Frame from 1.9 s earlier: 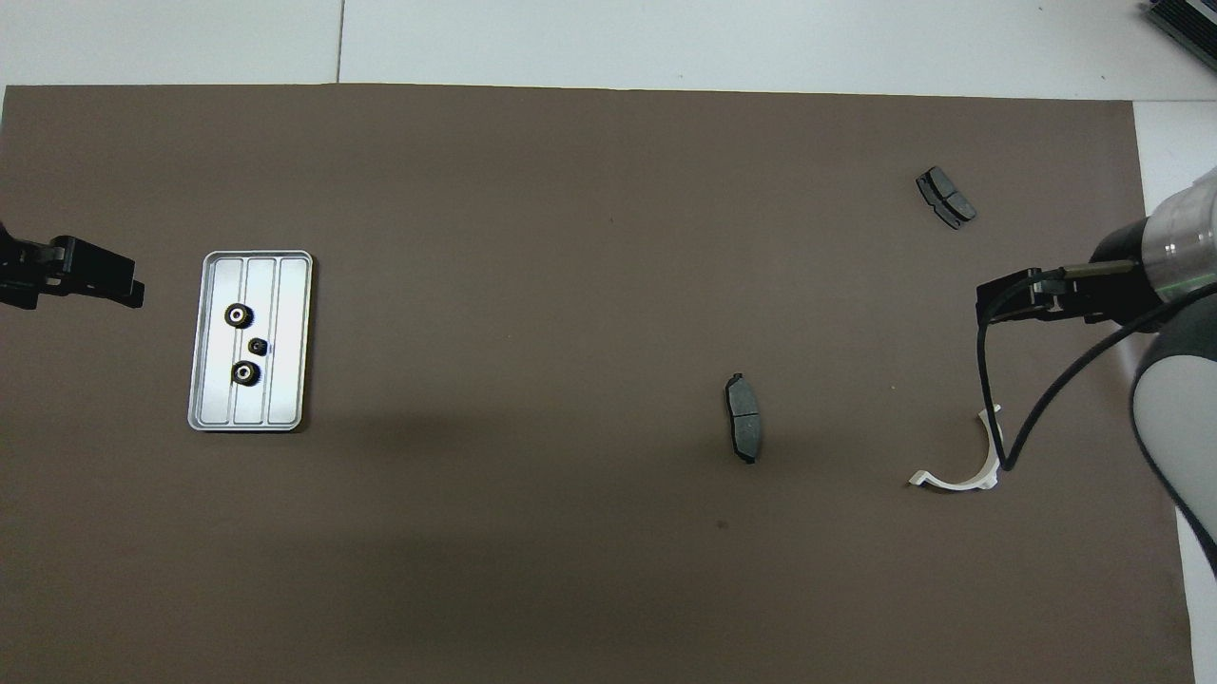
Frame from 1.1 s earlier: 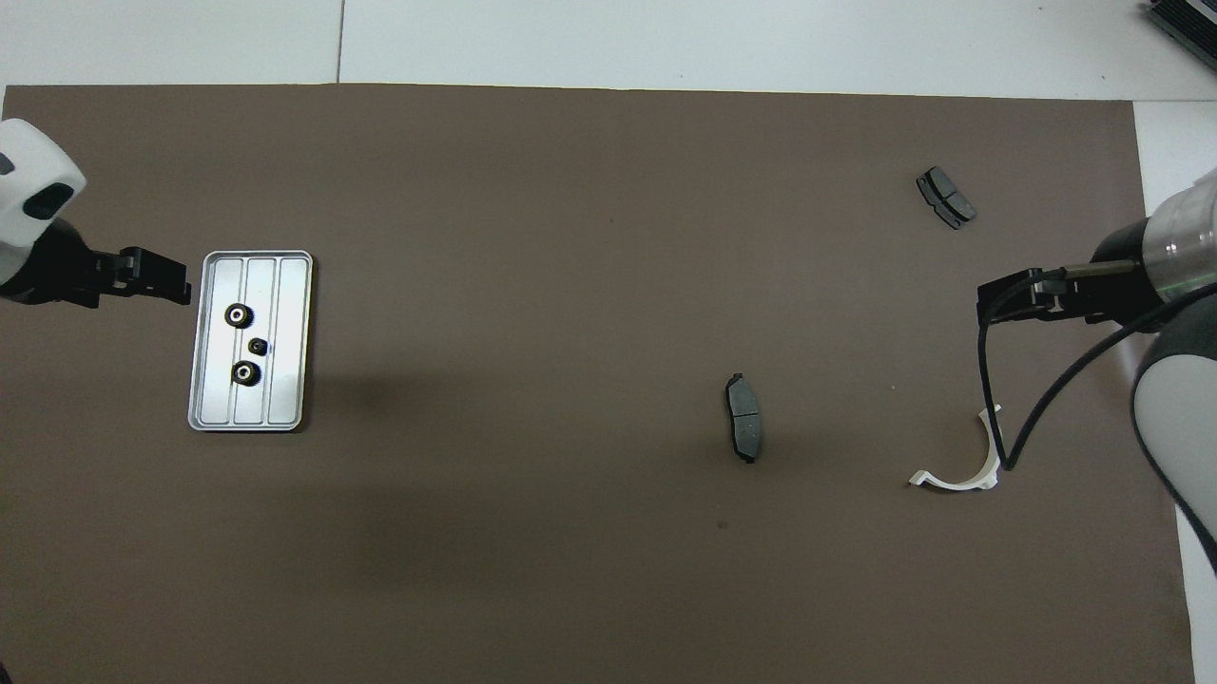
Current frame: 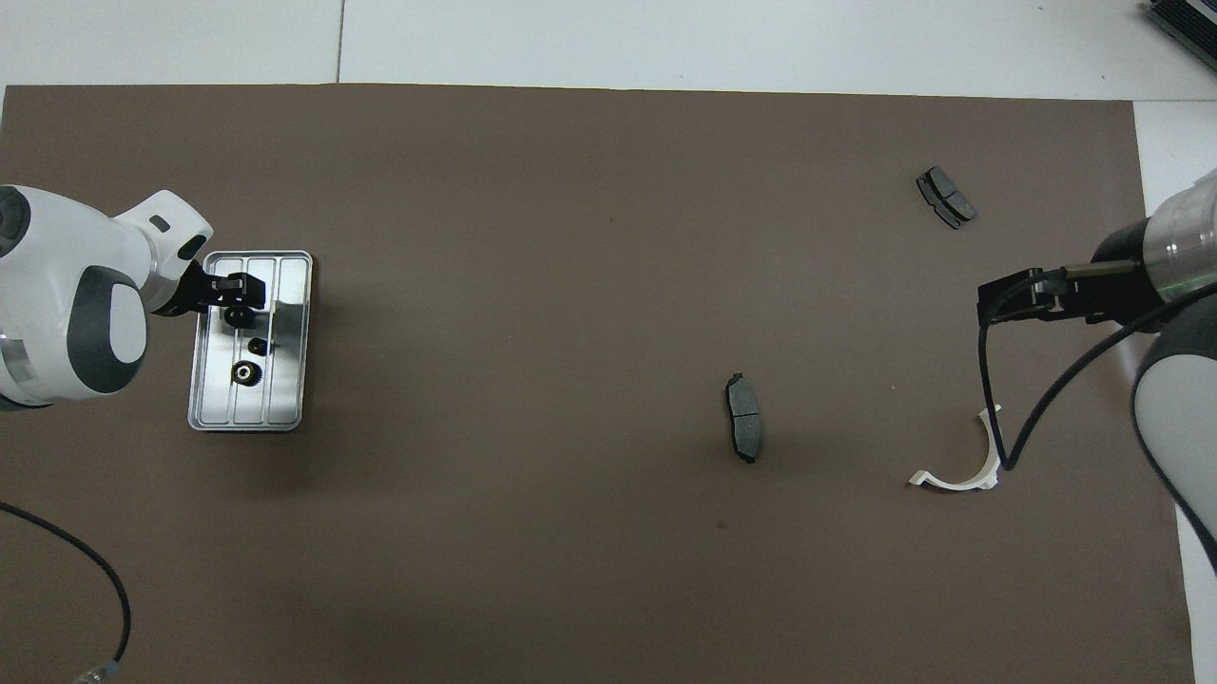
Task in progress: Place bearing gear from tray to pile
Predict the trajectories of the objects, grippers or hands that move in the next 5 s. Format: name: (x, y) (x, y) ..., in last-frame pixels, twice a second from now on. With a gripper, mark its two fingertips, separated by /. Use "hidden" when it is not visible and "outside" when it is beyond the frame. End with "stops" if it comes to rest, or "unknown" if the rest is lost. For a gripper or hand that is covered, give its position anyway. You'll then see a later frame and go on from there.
black bearing gear: (238, 315) (238, 315) (238, 315) (238, 315) (238, 315) (253, 306) (343, 304) (488, 339) (544, 349) stops
robot's left gripper: (254, 296)/(200, 301) (249, 299)/(211, 302) (242, 299)/(207, 303) (240, 300)/(206, 304) (241, 299)/(215, 302) (239, 290)/(216, 293) (346, 282)/(323, 289) (497, 319)/(476, 329) (561, 325)/(536, 337) (529, 311)/(490, 332) (354, 277)/(312, 294)
robot's right gripper: (1089, 309)/(988, 311) (1089, 309)/(988, 311) (1089, 309)/(988, 311) (1089, 309)/(988, 311) (1089, 309)/(988, 311) (1091, 309)/(990, 311) (1093, 309)/(992, 311) (1096, 309)/(995, 310) (1085, 303)/(985, 305) (958, 300)/(865, 301) (785, 308)/(706, 301)

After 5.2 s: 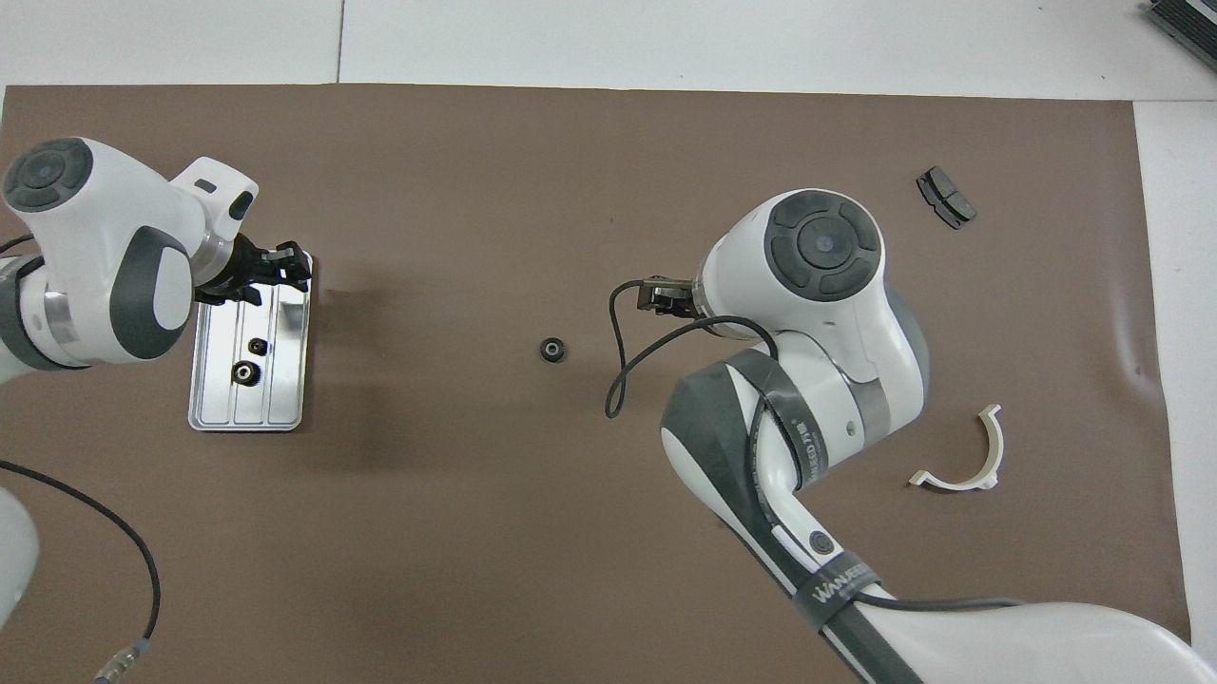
small black bearing gear: (257, 346) (257, 346) (257, 346) (257, 346) (257, 346) (290, 340) (350, 328) (473, 342) (530, 352) (542, 355) (542, 355)
robot's left gripper: (294, 280)/(251, 293) (280, 312)/(240, 310) (277, 342)/(242, 334) (266, 350)/(238, 342) (264, 355)/(246, 350) (260, 351)/(245, 347) (314, 316)/(297, 318) (483, 329)/(466, 335) (563, 342)/(526, 356) (435, 275)/(380, 303) (269, 313)/(214, 328)
robot's right gripper: (739, 315)/(663, 304) (668, 313)/(597, 299) (594, 331)/(528, 316) (582, 333)/(523, 322) (583, 342)/(531, 334) (559, 350)/(535, 347) (606, 313)/(583, 308) (772, 300)/(747, 297) (912, 308)/(888, 309) (956, 314)/(930, 316) (900, 298)/(833, 300)

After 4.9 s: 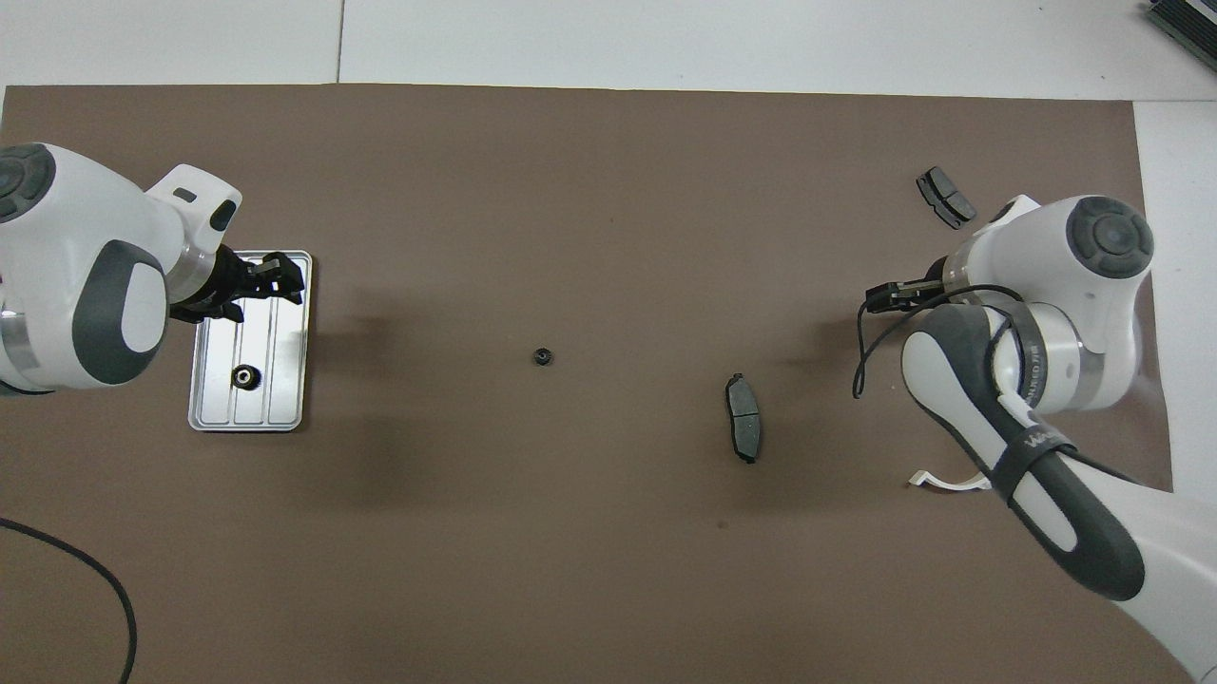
black bearing gear: (245, 376) (245, 376) (245, 376) (245, 376) (245, 376) (283, 359) (353, 339) (519, 360) (548, 367) stops
robot's left gripper: (289, 293)/(235, 310) (267, 363)/(214, 370) (255, 366)/(206, 370) (260, 364)/(216, 367) (251, 364)/(226, 366) (252, 349)/(227, 352) (366, 322)/(341, 330) (538, 344)/(513, 352) (562, 327)/(503, 350) (342, 246)/(264, 276) (117, 310)/(22, 329)
robot's right gripper: (938, 298)/(876, 302) (766, 312)/(699, 301) (636, 334)/(573, 320) (575, 356)/(529, 349) (564, 357)/(535, 353) (558, 342)/(542, 340) (645, 308)/(629, 305) (793, 296)/(776, 295) (856, 265)/(840, 265) (860, 236)/(829, 234) (809, 248)/(744, 241)

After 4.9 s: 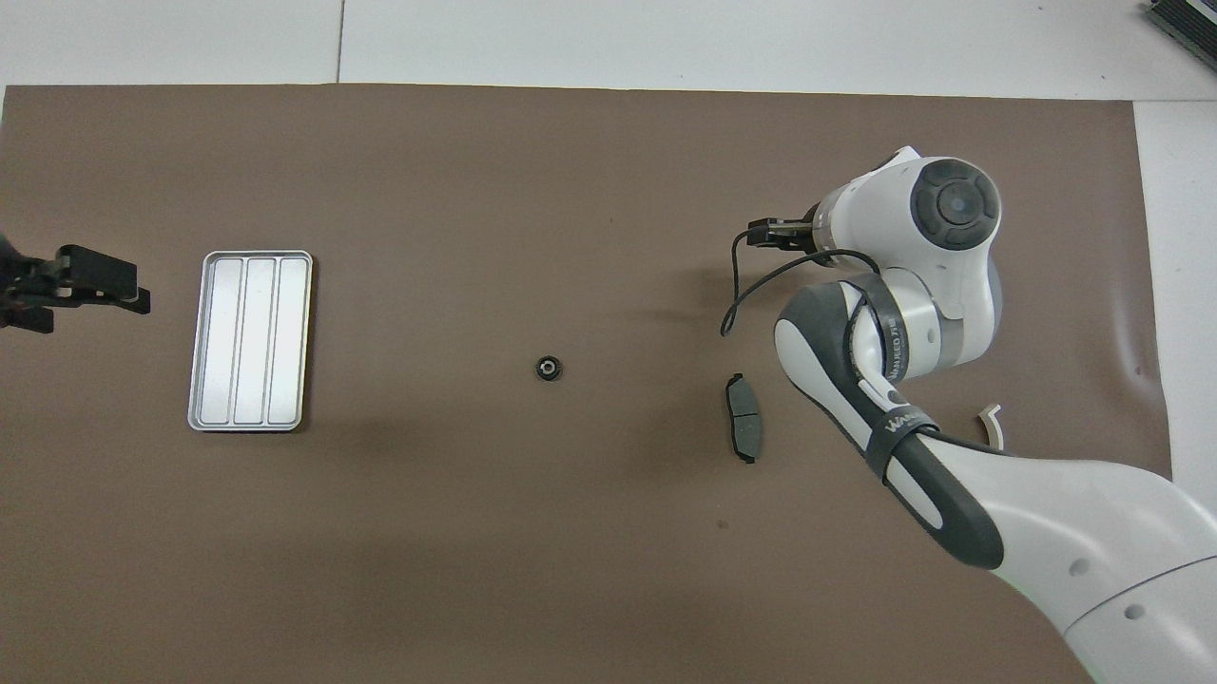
black bearing gear: (548, 367) (548, 367) hidden hidden hidden hidden hidden hidden hidden (861, 388) (861, 388)
robot's left gripper: (129, 302)/(36, 321) (102, 326)/outside (108, 304)/(2, 317) (127, 292)/(24, 305) (133, 301)/(32, 308) (132, 302)/(31, 311) (128, 308)/(26, 315) (127, 308)/(24, 315) (108, 304)/(4, 313) stops
robot's right gripper: (824, 243)/(759, 238) (676, 305)/(610, 290) (594, 346)/(528, 332) (575, 354)/(519, 346) (578, 363)/(533, 357) (567, 360)/(543, 357) (643, 320)/(618, 315) (772, 352)/(747, 350) (868, 373)/(844, 375) (904, 361)/(837, 361) (966, 303)/(887, 302)

